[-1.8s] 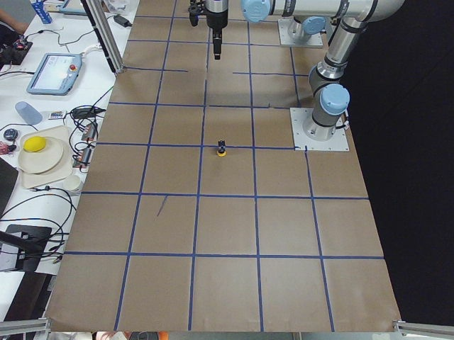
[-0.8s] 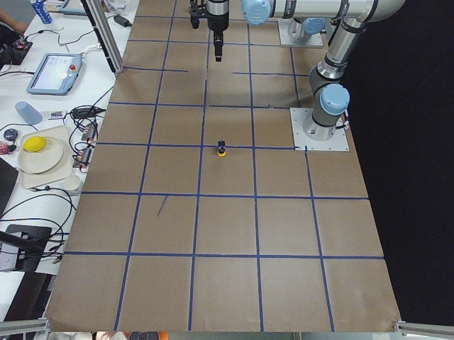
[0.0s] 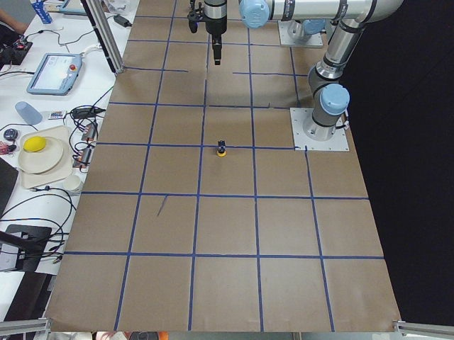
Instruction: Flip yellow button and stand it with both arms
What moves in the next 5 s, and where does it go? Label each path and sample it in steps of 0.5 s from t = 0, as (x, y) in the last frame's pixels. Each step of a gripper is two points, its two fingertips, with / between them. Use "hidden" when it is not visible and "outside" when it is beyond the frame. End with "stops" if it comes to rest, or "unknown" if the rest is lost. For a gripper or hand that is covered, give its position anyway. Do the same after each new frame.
robot's left gripper: (218, 65)/(217, 50) (217, 72)/(215, 58) (209, 107)/(207, 91) (211, 129)/(212, 112) (219, 148)/(216, 131) (223, 152)/(220, 136) (226, 153)/(222, 140) (225, 153)/(223, 141) (225, 152)/(222, 142) (224, 151)/(223, 144) (216, 130)/(213, 123)

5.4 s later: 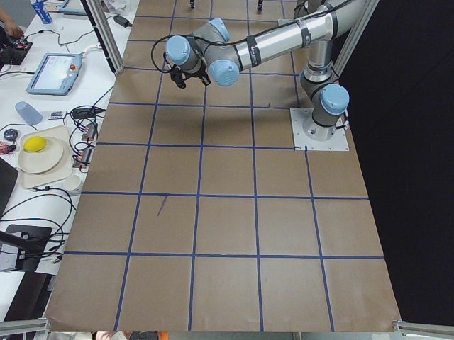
robot's left gripper: (209, 87)/(204, 80) (203, 43)/(197, 36) (199, 9)/(192, 2) outside outside outside outside outside stops

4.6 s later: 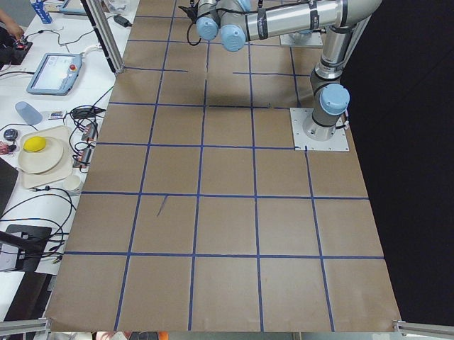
robot's left gripper: outside outside outside outside (206, 17)/(190, 1) (200, 62)/(187, 47) (205, 78)/(194, 66) (208, 77)/(202, 64) (207, 72)/(205, 58) (210, 66)/(210, 53) (210, 66)/(211, 53)
robot's right gripper: outside outside outside outside outside outside outside outside (225, 1)/outside (225, 5)/(223, 0) (225, 6)/(223, 1)

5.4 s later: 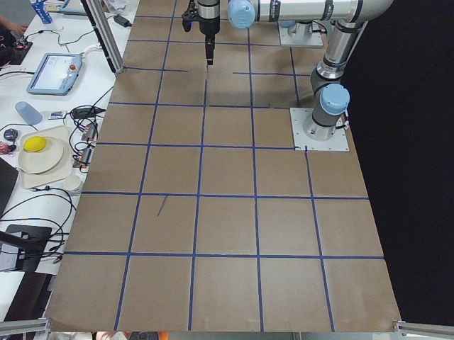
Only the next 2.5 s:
robot's left gripper: (211, 65)/(211, 52) (216, 64)/(217, 51) (220, 65)/(221, 51) stops
robot's right gripper: (226, 6)/outside outside outside outside outside outside

